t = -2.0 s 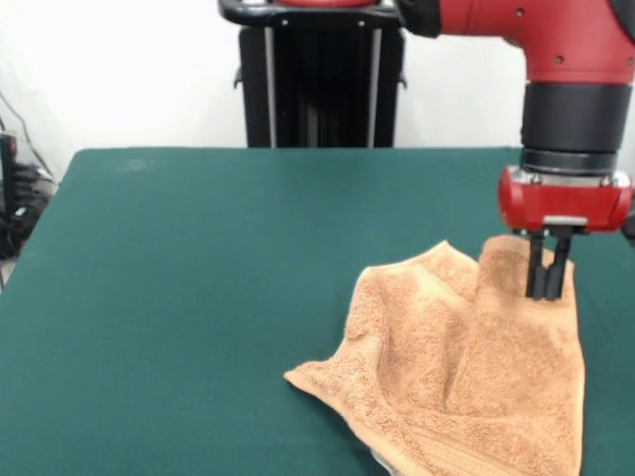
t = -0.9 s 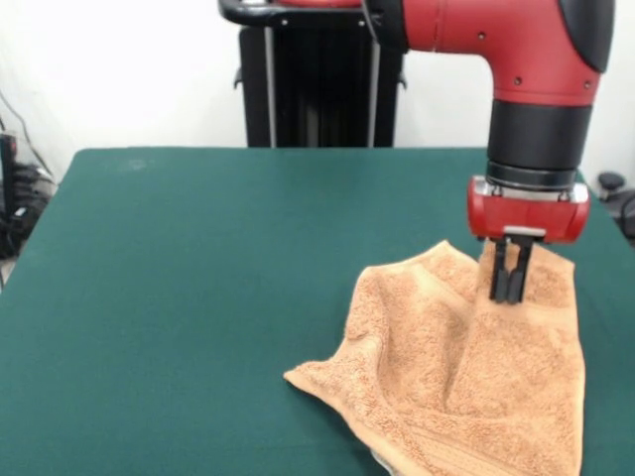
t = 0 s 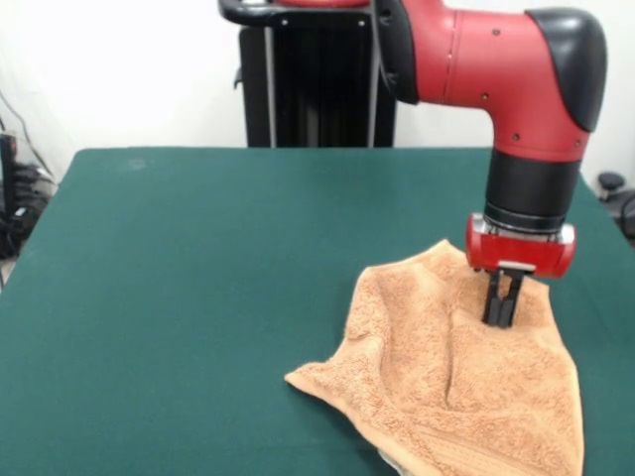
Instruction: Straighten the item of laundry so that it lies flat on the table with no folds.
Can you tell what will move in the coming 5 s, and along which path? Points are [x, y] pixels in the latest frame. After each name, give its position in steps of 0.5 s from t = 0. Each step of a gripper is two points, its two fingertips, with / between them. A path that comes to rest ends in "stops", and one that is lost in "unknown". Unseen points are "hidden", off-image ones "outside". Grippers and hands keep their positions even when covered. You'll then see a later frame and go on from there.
orange towel: [459, 378] [460, 379] [466, 382] [471, 384] stops
gripper: [498, 325]/[498, 325] [503, 333]/[503, 333] [515, 341]/[515, 341] [532, 350]/[532, 350] [535, 353]/[535, 353] [558, 335]/[558, 335] [589, 304]/[589, 304] [469, 316]/[469, 316] [419, 308]/[419, 308] [393, 323]/[393, 323] [370, 350]/[370, 350]

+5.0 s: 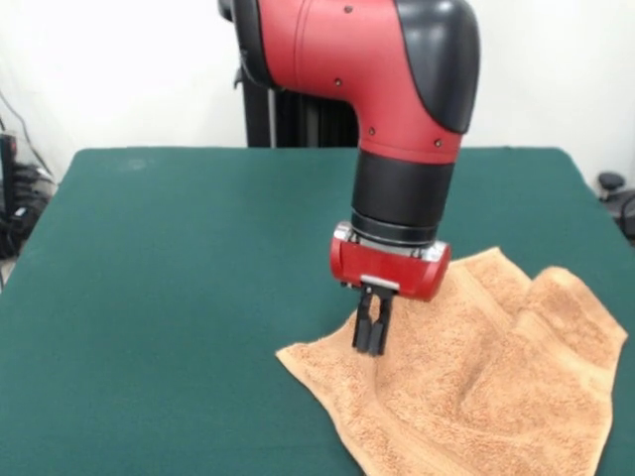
orange towel: [473, 385] [471, 385] [471, 385] [469, 385] [446, 387] stops
gripper: [369, 351]/[369, 351] [370, 367]/[370, 367] [371, 379]/[371, 379] [365, 378]/[365, 378] [262, 354]/[262, 354] [159, 324]/[159, 324] [175, 324]/[175, 324] [203, 310]/[203, 310] [232, 309]/[232, 309] [294, 315]/[294, 315] [345, 317]/[345, 317]

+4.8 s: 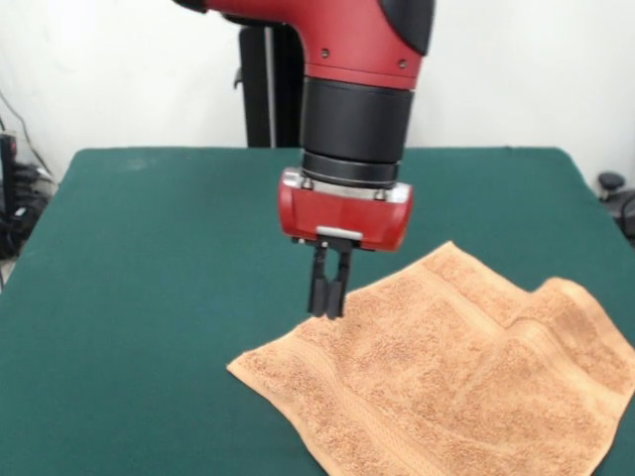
orange towel: [446, 387] [446, 387] [446, 387] [446, 387] [446, 387] [427, 383] [407, 377] stops
gripper: [325, 316]/[325, 316] [363, 320]/[363, 320] [368, 346]/[368, 346] [357, 368]/[357, 368] [355, 371]/[355, 371] [327, 361]/[327, 361] [229, 321]/[229, 321] [219, 306]/[219, 306] [224, 269]/[224, 269] [246, 249]/[246, 249] [323, 265]/[323, 265]

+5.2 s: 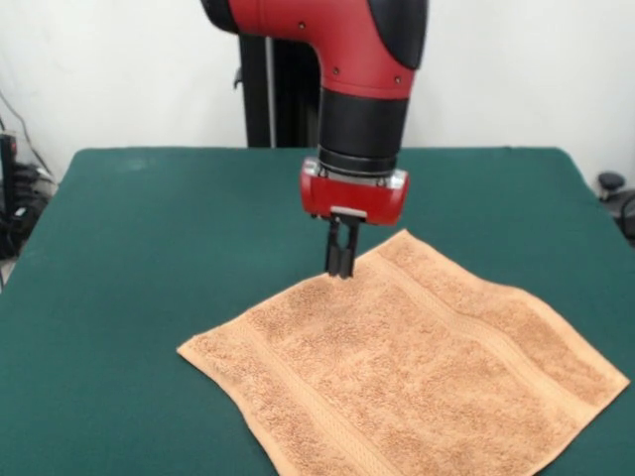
orange towel: [405, 376] [405, 376] [404, 377] [403, 377] [399, 377] [396, 377] [393, 377] [391, 375] [375, 360] [356, 333] [345, 318]
gripper: [339, 274]/[339, 274] [343, 295]/[343, 295] [341, 305]/[341, 305] [339, 305]/[339, 305] [332, 304]/[332, 304] [326, 303]/[326, 303] [325, 303]/[325, 303] [324, 301]/[324, 301] [311, 286]/[311, 286] [302, 256]/[302, 256] [301, 241]/[301, 241]

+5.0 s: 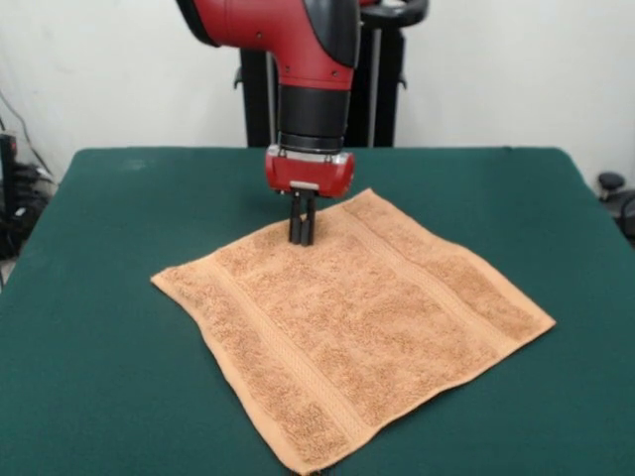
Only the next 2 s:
gripper: [301, 240]/[301, 240] [301, 230]/[301, 230] [294, 210]/[294, 210] [276, 186]/[276, 186] [268, 183]/[268, 183]

